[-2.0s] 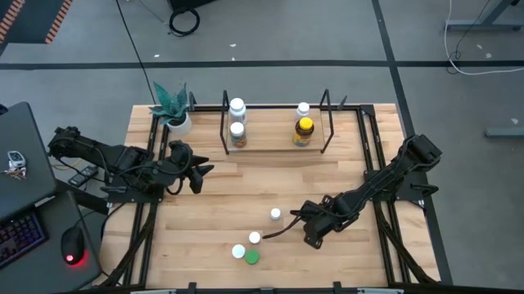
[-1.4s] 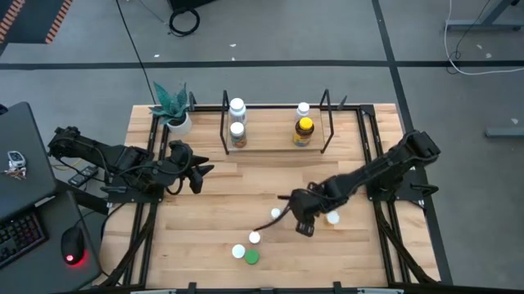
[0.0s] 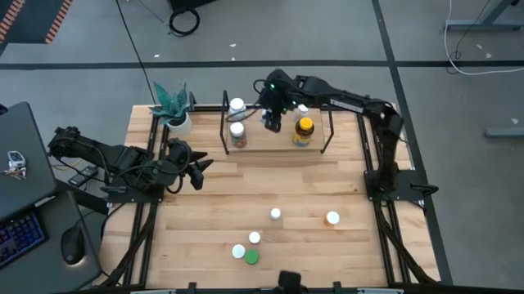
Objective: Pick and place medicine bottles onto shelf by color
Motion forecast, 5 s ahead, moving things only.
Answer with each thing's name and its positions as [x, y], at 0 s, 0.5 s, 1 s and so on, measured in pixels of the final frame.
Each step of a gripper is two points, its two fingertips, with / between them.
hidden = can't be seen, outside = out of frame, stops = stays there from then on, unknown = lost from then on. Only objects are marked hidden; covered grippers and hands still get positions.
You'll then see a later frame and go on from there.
white bottle with grey label: [267, 117] hidden hidden hidden hidden [283, 116] [284, 116] [285, 116] [285, 116] hidden hidden
robot's right gripper: [263, 117]/[265, 109] [268, 119]/[267, 111] [273, 121]/[272, 112] [276, 121]/[275, 109] [274, 119]/[274, 106] [268, 112]/[269, 100] [275, 112]/[276, 101] [274, 113]/[275, 101] [276, 136]/[274, 124] [286, 141]/[286, 131] [293, 140]/[293, 130]

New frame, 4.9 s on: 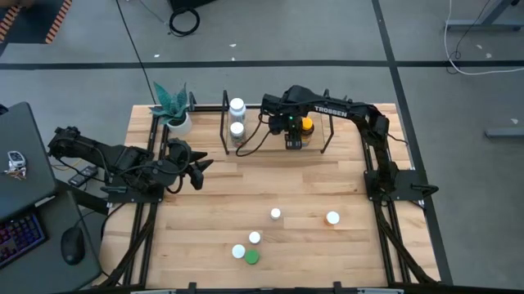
robot's right gripper: [292, 140]/[291, 131] [293, 140]/[293, 130] [280, 171]/[279, 162] [293, 190]/[293, 180] [320, 206]/[320, 192] [330, 227]/[328, 210] [333, 227]/[332, 210] [323, 221]/[321, 210] [295, 180]/[294, 169] [276, 145]/[277, 135] [282, 139]/[282, 129]

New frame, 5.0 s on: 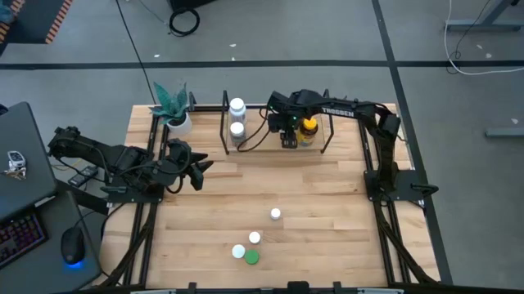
green bottle: [252, 256] [252, 256] [252, 256] [252, 256] [252, 256] [252, 256] [252, 256] [252, 256] [252, 256] [251, 248] [249, 199]
robot's right gripper: [282, 139]/[282, 129] [284, 140]/[283, 129] [280, 137]/[280, 121] [265, 177]/[262, 162] [271, 216]/[263, 201] [260, 256]/[248, 240] [256, 266]/[245, 250] [250, 271]/[239, 253] [254, 266]/[244, 252] [251, 262]/[244, 251] [246, 207]/[243, 193]

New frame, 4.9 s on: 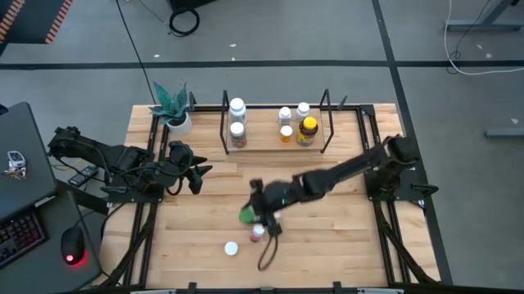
green bottle: [247, 216] [255, 132] [259, 114] stops
pink bottle with white cap: [257, 234] [264, 225] [266, 227] [268, 229] stops
robot's right gripper: [246, 223]/[241, 210] [251, 136]/[254, 124] [254, 117]/[258, 107] [252, 113]/[257, 104] [255, 117]/[260, 107] [256, 111]/[263, 97] [251, 154]/[252, 138] [270, 227]/[263, 211] [278, 238]/[269, 225] [280, 232]/[270, 220] [282, 224]/[273, 212]

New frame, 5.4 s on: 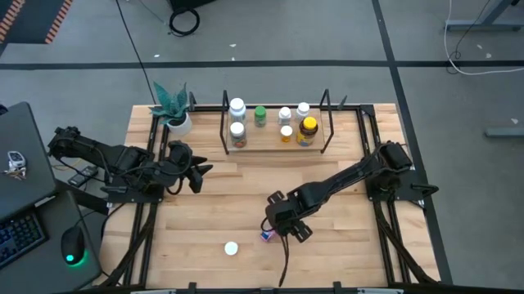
pink bottle with white cap: [270, 232] [269, 234] [266, 234] [266, 233] [266, 223] [263, 184] [260, 165] [261, 167] [263, 167] [266, 164] hidden
robot's left gripper: [208, 159]/[213, 166] [208, 160]/[213, 166] [209, 163]/[213, 169] [209, 163]/[213, 169] [210, 163]/[214, 169] [224, 166]/[229, 172] [241, 155]/[247, 159] [252, 158]/[257, 162] [253, 162]/[258, 167] [250, 155]/[255, 160] [231, 151]/[237, 157]
robot's right gripper: [286, 230]/[278, 218] [282, 238]/[272, 225] [279, 239]/[270, 226] [276, 239]/[269, 228] [277, 229]/[271, 220] [272, 186]/[270, 176] [268, 175]/[268, 165] [269, 175]/[270, 165] [264, 165]/[265, 155] [269, 166]/[270, 156] [267, 152]/[269, 143]

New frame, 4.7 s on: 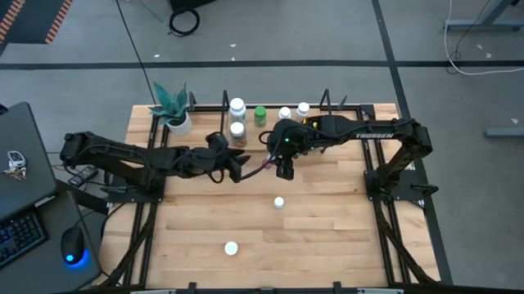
pink bottle with white cap: [268, 163] hidden hidden hidden hidden [259, 134] stops
robot's left gripper: [246, 152]/[251, 157] [226, 152]/[232, 159] stops
robot's right gripper: [270, 163]/[271, 152] [263, 144]/[265, 135] [256, 137]/[259, 128] [255, 136]/[258, 126] [250, 132]/[260, 122] [256, 122]/[268, 116] [250, 131]/[262, 130] stops

